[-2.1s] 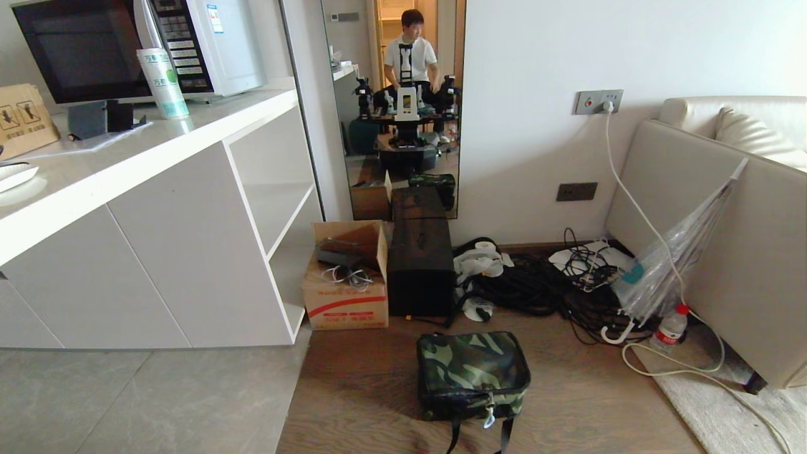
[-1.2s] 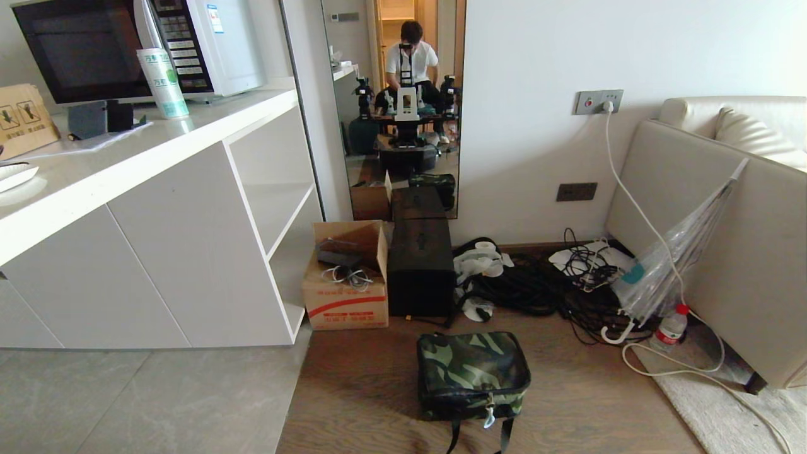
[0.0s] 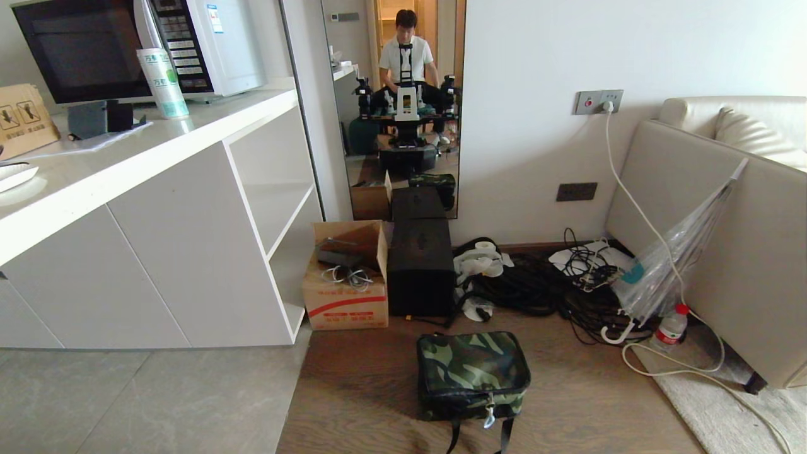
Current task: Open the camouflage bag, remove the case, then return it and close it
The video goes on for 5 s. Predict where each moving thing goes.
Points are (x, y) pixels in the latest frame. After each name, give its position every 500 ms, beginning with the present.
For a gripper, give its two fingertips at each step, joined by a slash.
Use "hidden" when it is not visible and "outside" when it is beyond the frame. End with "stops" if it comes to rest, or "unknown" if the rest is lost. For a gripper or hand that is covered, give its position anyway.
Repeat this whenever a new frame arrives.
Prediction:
camouflage bag: (473, 376) (473, 376) (473, 376) (473, 367) (474, 352) (476, 334) (478, 316) (481, 298) (484, 280) (488, 262) (494, 243)

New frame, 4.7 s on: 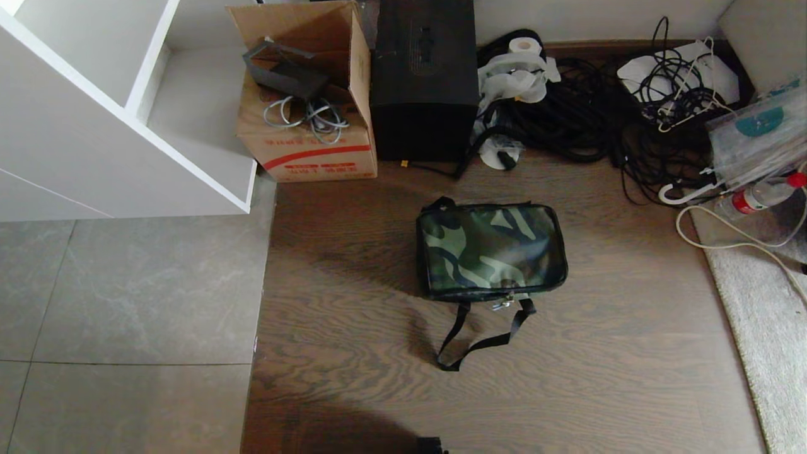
camouflage bag: (490, 253) (498, 235) (504, 222) (509, 212) (511, 211) stops

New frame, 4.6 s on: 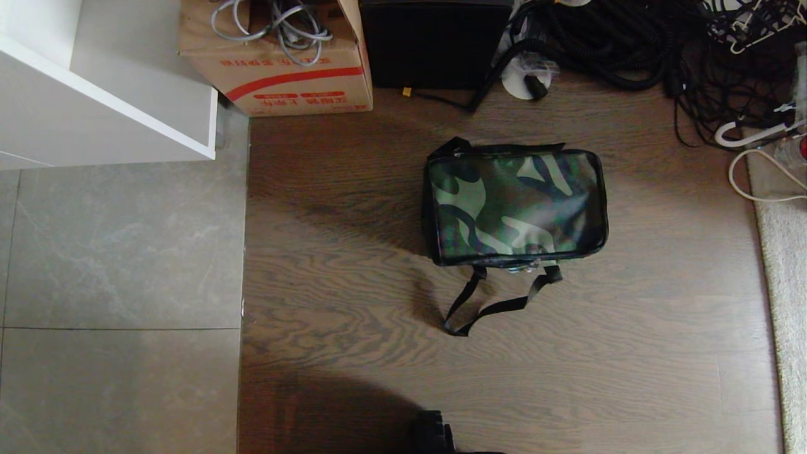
right gripper: outside outside outside outside outside outside outside outside outside (648, 329)/(648, 334) (599, 318)/(606, 315)

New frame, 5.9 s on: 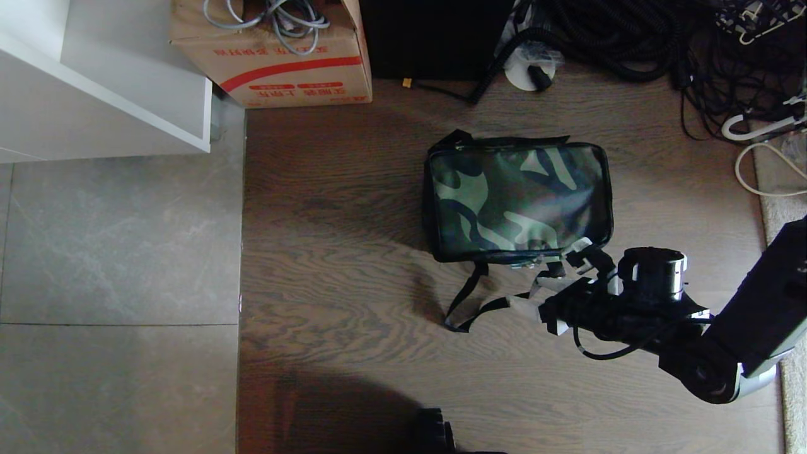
right gripper: (507, 298)/(528, 280) (504, 284)/(518, 277) (502, 270)/(508, 275) (511, 271)/(516, 276) (521, 273)/(524, 278) (539, 277)/(541, 282) (570, 282)/(571, 287) (593, 277)/(594, 282) (610, 267)/(612, 272) (617, 257)/(619, 262) (617, 238)/(618, 243)

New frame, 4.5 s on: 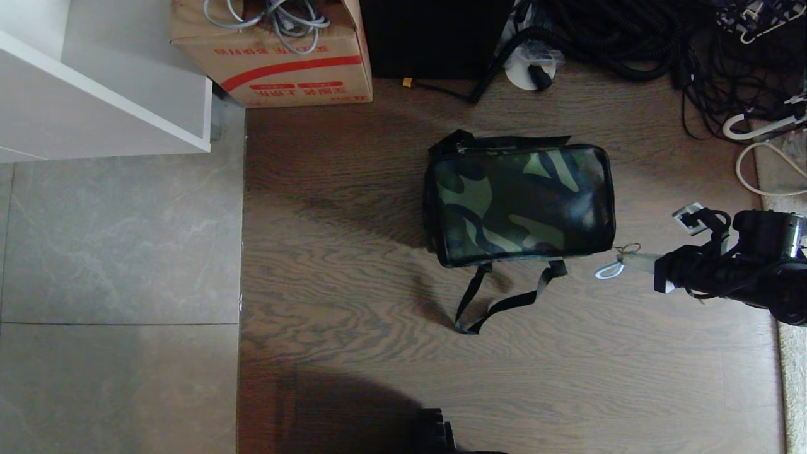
right gripper: (618, 256)/(619, 261) (617, 238)/(618, 243) (617, 230)/(618, 235) (613, 234)/(614, 239) (613, 233)/(614, 238) (611, 235)/(613, 240) (610, 245)/(612, 249) (610, 259)/(612, 263) (619, 246)/(632, 262) (631, 221)/(658, 253) (613, 218)/(633, 253)

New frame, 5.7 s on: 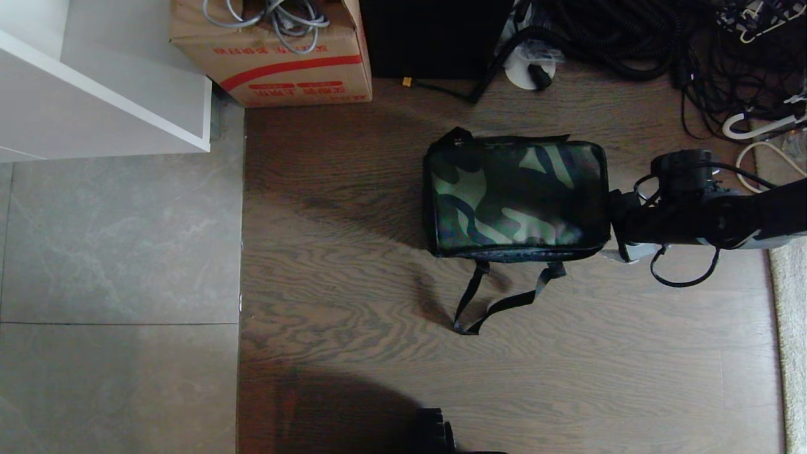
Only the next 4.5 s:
right gripper: (590, 214)/(600, 253) (589, 215)/(602, 259) (589, 216)/(602, 264) (589, 219)/(597, 265) (586, 224)/(590, 265) (590, 235)/(591, 244) (598, 228)/(599, 235) (609, 215)/(610, 222) (609, 205)/(611, 211) (603, 200)/(605, 207)

